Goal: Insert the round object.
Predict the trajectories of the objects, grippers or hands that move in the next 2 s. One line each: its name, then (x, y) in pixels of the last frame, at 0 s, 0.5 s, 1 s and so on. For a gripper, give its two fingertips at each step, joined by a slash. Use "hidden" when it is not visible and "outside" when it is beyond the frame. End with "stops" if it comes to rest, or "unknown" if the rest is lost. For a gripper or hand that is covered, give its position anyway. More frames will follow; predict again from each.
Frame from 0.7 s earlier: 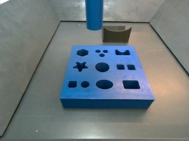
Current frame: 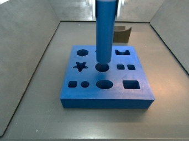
blue cylindrical peg: (105, 30) (102, 38) (104, 44) (104, 50) (101, 54)
gripper: (114, 16)/(97, 16) (109, 26)/(93, 26) (113, 35)/(98, 35) (111, 44)/(97, 43) (109, 51)/(94, 50)

